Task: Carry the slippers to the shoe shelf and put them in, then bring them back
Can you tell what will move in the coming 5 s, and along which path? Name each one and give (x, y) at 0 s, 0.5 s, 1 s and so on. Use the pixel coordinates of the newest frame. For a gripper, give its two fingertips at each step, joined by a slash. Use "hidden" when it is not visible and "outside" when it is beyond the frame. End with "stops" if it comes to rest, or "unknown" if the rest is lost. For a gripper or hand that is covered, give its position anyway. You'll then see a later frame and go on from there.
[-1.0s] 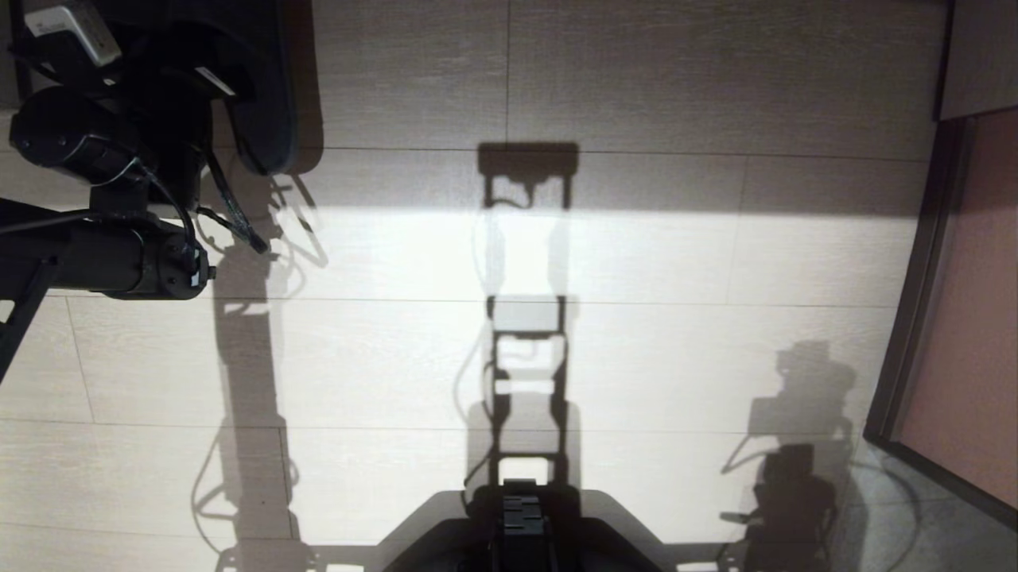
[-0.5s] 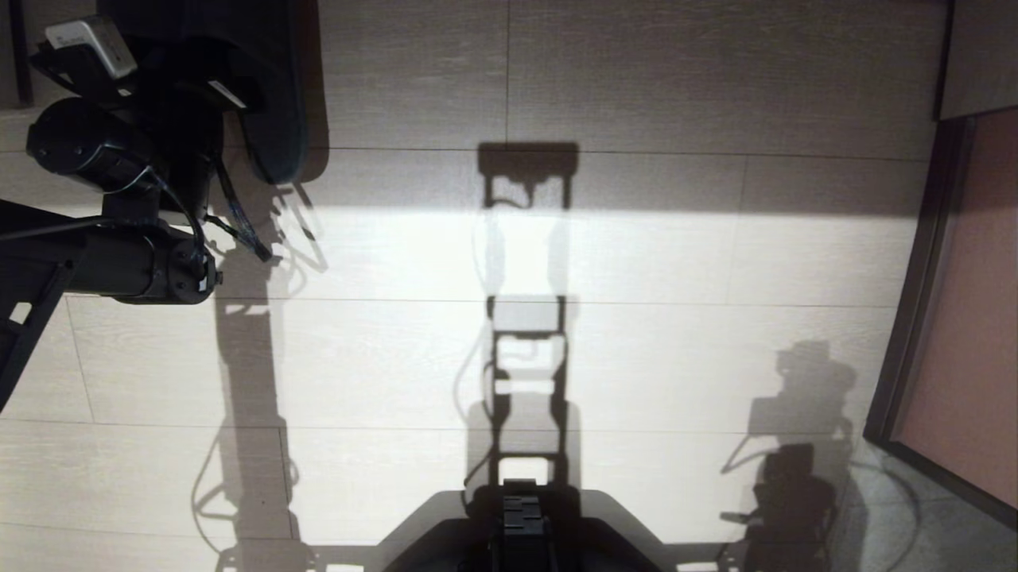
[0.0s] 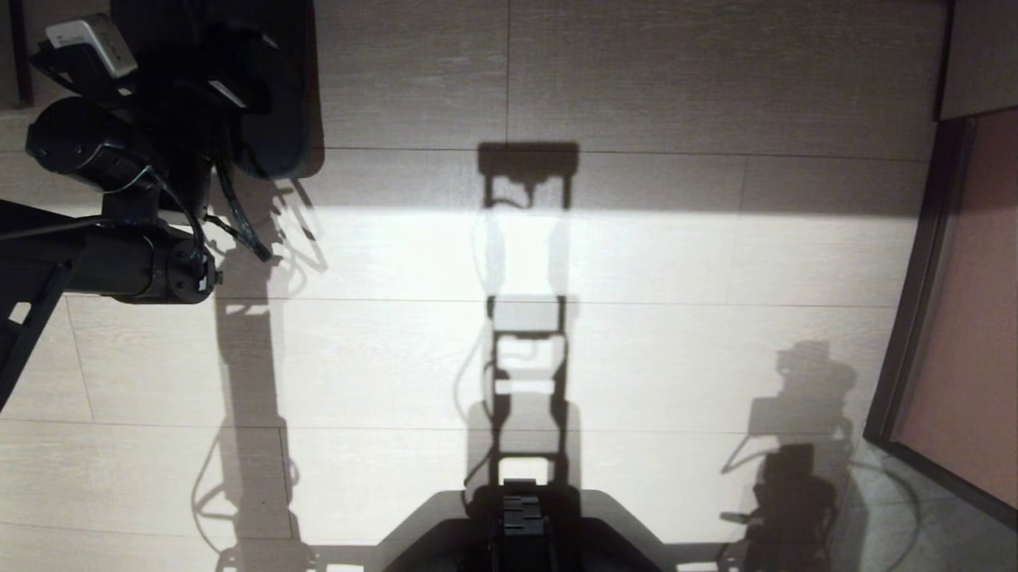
black slipper: (270, 57) (285, 52) (285, 52) (285, 52) (285, 52) (286, 53) (291, 62) (309, 85) (321, 106) stops
black slipper: (162, 92) (157, 91) (153, 92) (160, 90) (174, 96) (202, 115) (224, 133) (236, 154) (241, 155) (234, 111) (234, 111)
robot's left gripper: (170, 13)/(209, 9) (153, 11)/(224, 5) (160, 27)/(240, 22) (173, 46)/(254, 41) (174, 50)/(256, 45) (223, 91)/(299, 96) (245, 115)/(320, 129) (263, 166)/(335, 195) (236, 144)/(316, 167) (167, 89)/(266, 107) (167, 114)/(266, 136)

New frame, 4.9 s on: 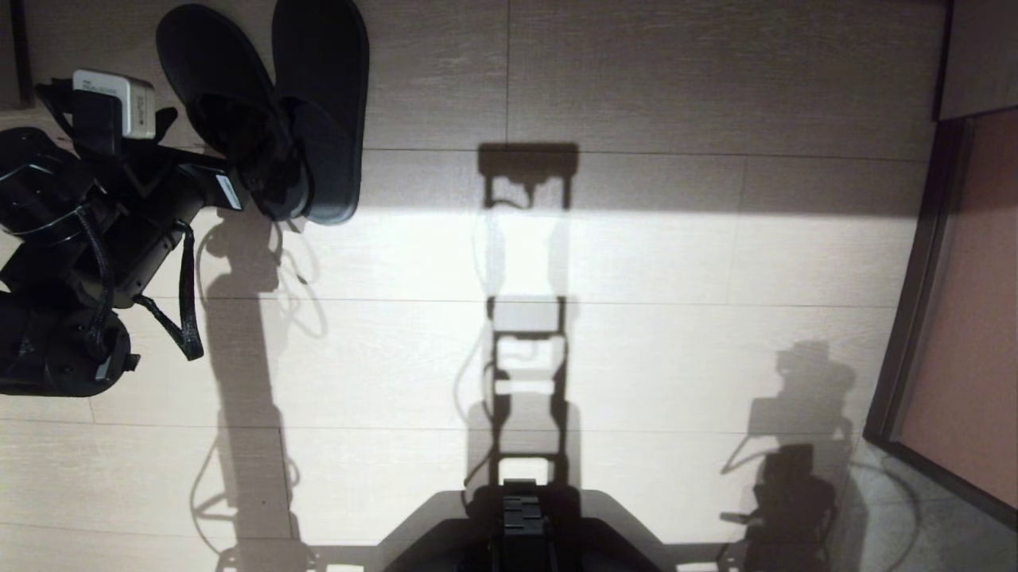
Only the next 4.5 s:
robot's left gripper: (165, 104)/(265, 126) (171, 145)/(266, 163) (146, 157)/(245, 162) (90, 188)/(182, 193) (32, 279)/(37, 279) outside outside outside stops

